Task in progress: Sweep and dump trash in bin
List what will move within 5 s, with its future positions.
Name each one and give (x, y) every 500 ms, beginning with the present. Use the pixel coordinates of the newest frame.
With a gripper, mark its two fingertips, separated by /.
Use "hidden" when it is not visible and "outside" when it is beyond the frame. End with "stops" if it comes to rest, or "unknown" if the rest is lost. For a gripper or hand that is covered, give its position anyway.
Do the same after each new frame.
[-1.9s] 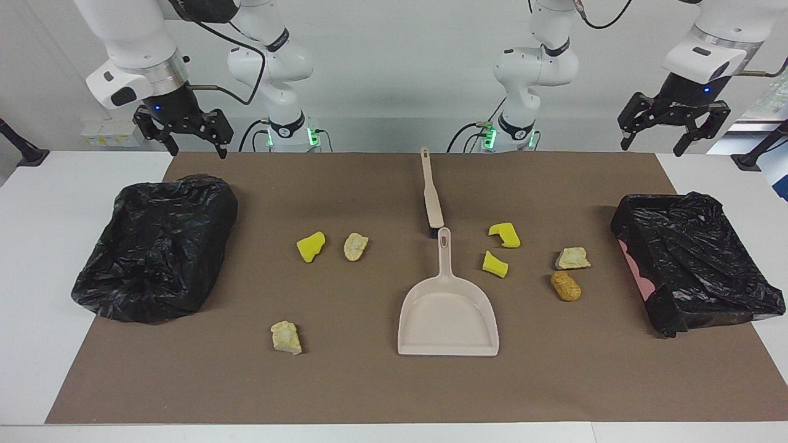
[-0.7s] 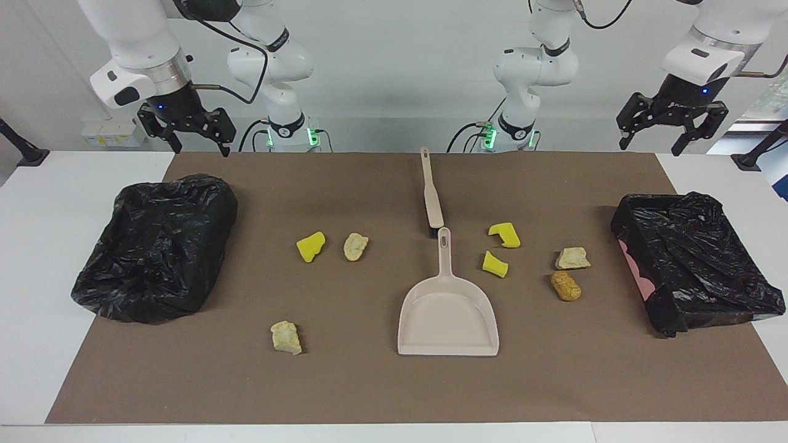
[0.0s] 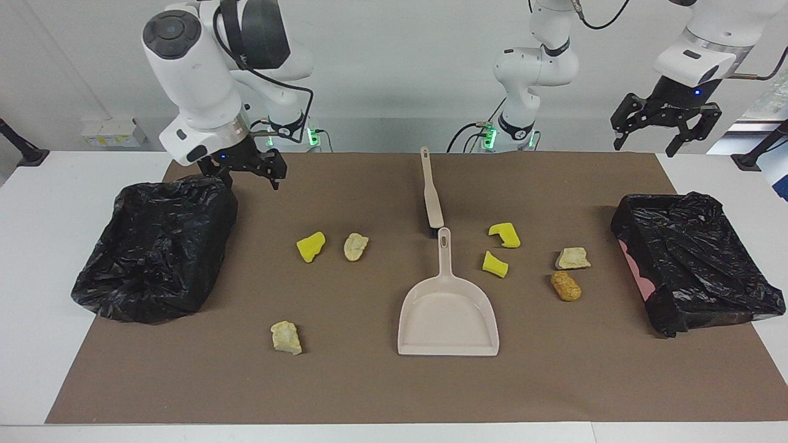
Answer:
pale pink dustpan: (447, 308) (447, 308) (447, 308) (447, 308) (447, 308) (447, 308) (444, 312) (430, 317) (389, 315) (404, 291) (417, 265)
beige hand brush with black bristles: (432, 197) (432, 197) hidden hidden hidden hidden hidden hidden (432, 201) (473, 209) (524, 218)
robot's left gripper: (616, 147)/(665, 153) (550, 148)/(593, 155) (475, 157)/(511, 164) (448, 161)/(481, 167) (431, 163)/(462, 169) (420, 167)/(449, 172) (420, 169)/(447, 173) (419, 172)/(436, 175) (427, 175)/(435, 176) (480, 182)/(489, 181) (543, 200)/(551, 197)
robot's right gripper: (251, 196)/(293, 197) (322, 220)/(362, 220) (375, 233)/(412, 233) (416, 249)/(452, 251) (426, 254)/(457, 256) (434, 257)/(450, 258) (438, 259)/(450, 260) (407, 261)/(421, 261) (360, 253)/(373, 249) (358, 243)/(366, 234) (371, 229)/(375, 220)

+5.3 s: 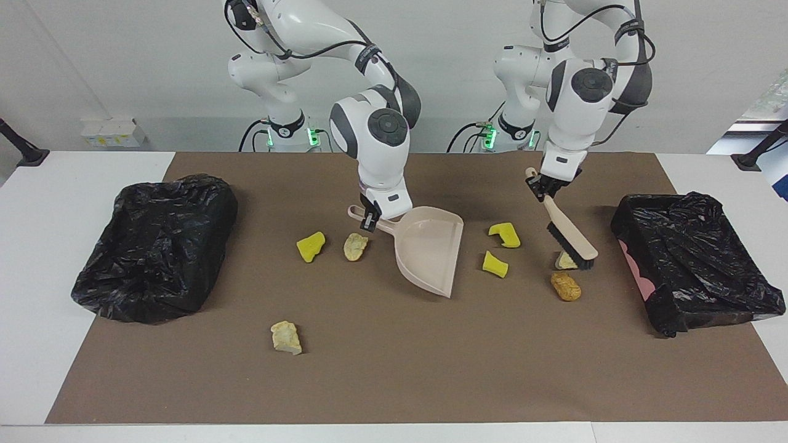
pale pink dustpan: (424, 246) (422, 239) (420, 237) (421, 236) (422, 235) (424, 235) (424, 235) (424, 235) (426, 233) stops
beige hand brush with black bristles: (566, 225) (597, 235) (579, 238) (539, 241) (493, 237) (465, 230) (476, 225) (495, 211) (492, 209) (481, 215) (481, 227)
yellow sponge scrap: (505, 234) (505, 234) (505, 234) (499, 232) (486, 227) (476, 224) (473, 223) (473, 223) (465, 223) (452, 224) (436, 219)
yellow sponge scrap: (495, 265) (495, 265) (495, 265) (482, 263) (448, 252) (420, 239) (414, 235) (414, 235) (416, 233) stops
beige wedge-shaped scrap: (573, 258) (573, 258) (561, 259) (521, 261) (471, 257) (437, 249) (427, 246) (427, 246) (430, 244) stops
orange-brown nugget: (565, 285) (565, 285) (565, 285) (557, 289) (549, 292) stops
robot's left gripper: (571, 204)/(579, 201) (574, 213)/(582, 210) (564, 213)/(572, 211) (524, 216)/(533, 215) (486, 213)/(495, 214) (451, 201)/(459, 202) (464, 195)/(473, 195) (480, 185)/(488, 182) (474, 183)/(482, 180) (456, 193)/(464, 192) (454, 195)/(462, 195)

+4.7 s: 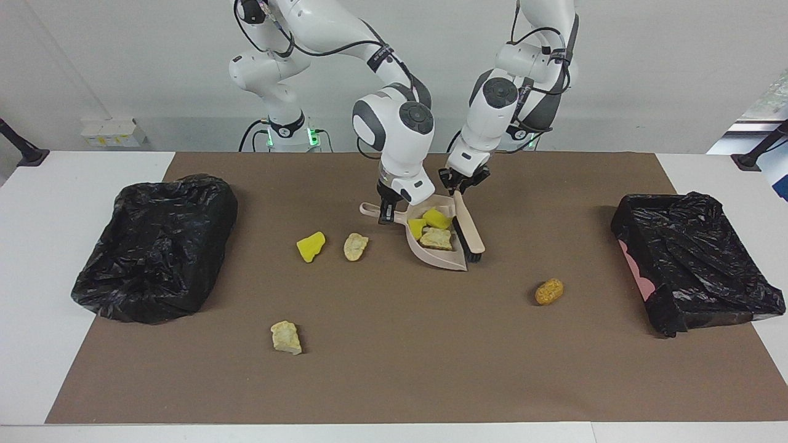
pale pink dustpan: (431, 230) (428, 230) (428, 230) (428, 230) (426, 232) (425, 235) (426, 239) (427, 244) (401, 244) (353, 244) (272, 244)
beige hand brush with black bristles: (465, 221) (497, 233) (570, 265) (573, 277) (524, 265) (490, 251) (486, 244) (481, 237) (477, 228) (457, 209) (437, 189)
yellow sponge scrap: (436, 218) (436, 220) (436, 220) (436, 220) (434, 222) (435, 224) (436, 226) (438, 228) (414, 226) (369, 225) (292, 224)
yellow sponge scrap: (417, 228) (416, 229) (416, 229) (416, 229) (414, 230) (413, 232) (413, 234) (414, 235) (388, 235) (340, 236) (260, 234)
beige wedge-shaped scrap: (436, 239) (433, 240) (433, 240) (433, 240) (431, 242) (429, 244) (427, 246) (426, 247) (400, 247) (352, 248) (271, 247)
orange-brown nugget: (549, 292) (549, 292) (549, 292) (549, 292) (502, 274) (467, 261) (458, 258) (449, 256) (426, 256) (379, 257) (296, 256)
robot's left gripper: (451, 194)/(459, 193) (479, 204)/(488, 203) (559, 234)/(569, 234) (575, 249)/(585, 251) (527, 233)/(536, 237) (475, 211)/(483, 215) (464, 207)/(473, 209) (472, 208)/(481, 208) (465, 203)/(474, 202) (446, 185)/(455, 184) (421, 162)/(429, 162)
robot's right gripper: (382, 224)/(383, 214) (380, 225)/(381, 215) (381, 224)/(382, 215) (381, 224)/(381, 215) (379, 225)/(380, 216) (370, 230)/(372, 220) (372, 233)/(373, 224) (375, 241)/(376, 231) (355, 244)/(357, 234) (298, 247)/(300, 235) (209, 249)/(213, 237)

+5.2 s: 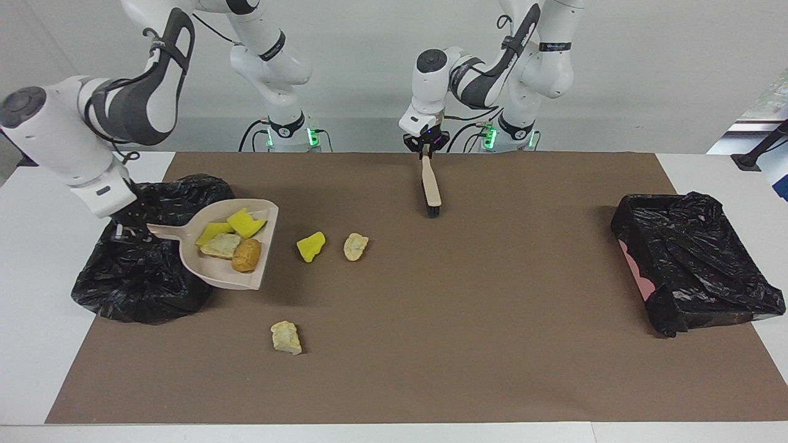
pale pink dustpan: (224, 242) (145, 222) (115, 205) (116, 198) (103, 184) (95, 177) (134, 186) (241, 213) (308, 238) (354, 255) (400, 273)
yellow sponge scrap: (246, 223) (172, 205) (150, 195) (167, 202) (174, 207) (168, 208) stops
yellow sponge scrap: (213, 231) (136, 210) (110, 192) (128, 190) (147, 186) (146, 188) (151, 192) stops
beige wedge-shaped scrap: (222, 246) (144, 225) (120, 212) (137, 213) (148, 214) (140, 217) stops
orange-brown nugget: (246, 255) (169, 239) (143, 232) (153, 240) (148, 240) (139, 240) stops
robot's left gripper: (419, 158)/(427, 158) (415, 160)/(438, 159) (437, 170)/(470, 173) (494, 157)/(535, 162) (568, 136)/(615, 141) (595, 131)/(642, 135) (614, 130)/(662, 134) stops
robot's right gripper: (156, 242)/(161, 231) (67, 212)/(74, 201) (28, 184)/(36, 173) (46, 168)/(54, 157) (9, 138)/(19, 128) (15, 139)/(26, 129) (93, 170)/(102, 159) (182, 183)/(192, 174) (268, 198)/(279, 191) (351, 222)/(362, 217) (401, 223)/(412, 221)

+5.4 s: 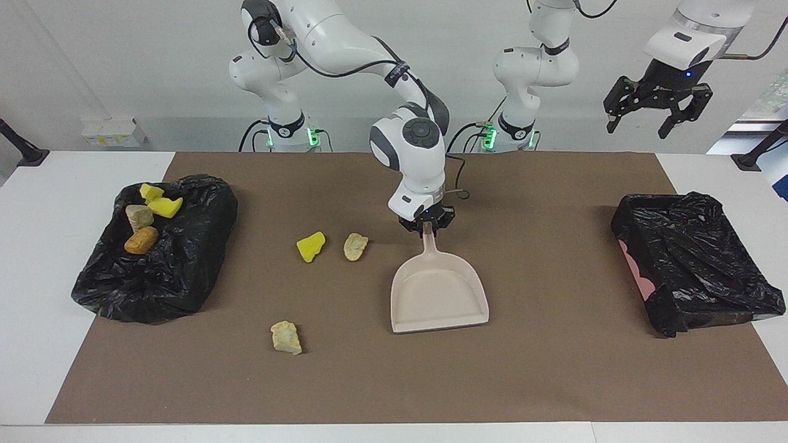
pale pink dustpan: (437, 287) (436, 289) (436, 289) (436, 289) (436, 289) (436, 289) (436, 289) (436, 289) (436, 289) (439, 291) (458, 278)
beige hand brush with black bristles: hidden hidden hidden hidden (430, 180) (429, 180) (420, 180) (384, 193) (347, 209) (280, 259) (256, 314)
robot's left gripper: (613, 130)/(661, 134) (613, 130)/(661, 134) (613, 130)/(661, 134) (611, 130)/(659, 134) (556, 159)/(603, 168) (472, 208)/(512, 215) (423, 243)/(458, 246) (416, 242)/(450, 244) (418, 244)/(444, 245) (429, 247)/(441, 248) (473, 229)/(484, 233)
robot's right gripper: (422, 236)/(433, 235) (414, 243)/(443, 241) (412, 215)/(445, 213) (416, 177)/(445, 175) (411, 156)/(438, 155) (412, 155)/(429, 155) (417, 157)/(426, 157) (383, 154)/(392, 155) (336, 185)/(345, 186) (269, 225)/(280, 225) (233, 278)/(244, 277)

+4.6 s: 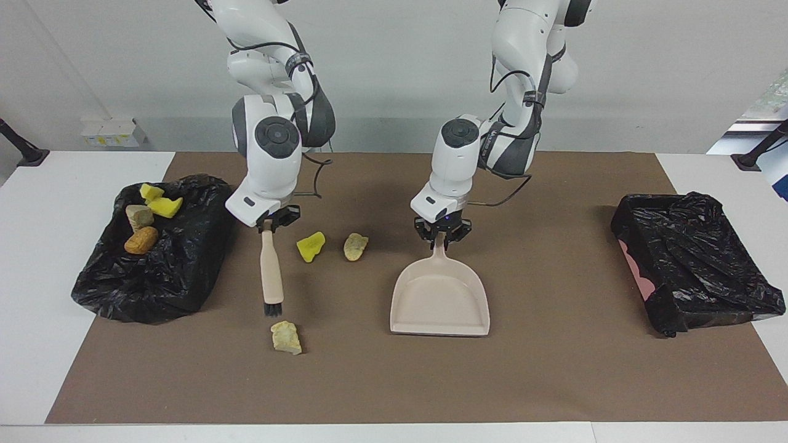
pale pink dustpan: (440, 292) (460, 275) (461, 271) (456, 265) (447, 257) stops
beige hand brush with black bristles: (271, 267) (254, 321) (281, 310) (327, 284) (374, 259) (390, 240) (349, 235) (298, 234) (299, 229) (335, 229) (372, 229)
pale yellowish crumpled chunk: (286, 337) (286, 337) (303, 321) (348, 292) (397, 267) (422, 252) stops
yellow sponge scrap: (310, 246) (310, 246) (310, 246) (310, 247) (310, 247) (310, 246) (310, 246) (310, 246) (324, 247) (357, 250) (391, 253)
beige oval scrap: (356, 246) (356, 246) (356, 246) (356, 246) (356, 246) (356, 246) (356, 246) (356, 246) (363, 249) (382, 255) (401, 261)
robot's left gripper: (432, 248)/(443, 248) (474, 228)/(485, 232) (493, 229)/(502, 236) (483, 229)/(491, 236) stops
robot's right gripper: (262, 231)/(272, 230) (234, 282)/(245, 281) (254, 280)/(264, 277) (304, 256)/(312, 253) (354, 231)/(362, 227) (379, 213)/(387, 209) (330, 201)/(340, 198) (284, 203)/(293, 203) (297, 193)/(306, 194) (341, 196)/(350, 197) (397, 194)/(406, 193)

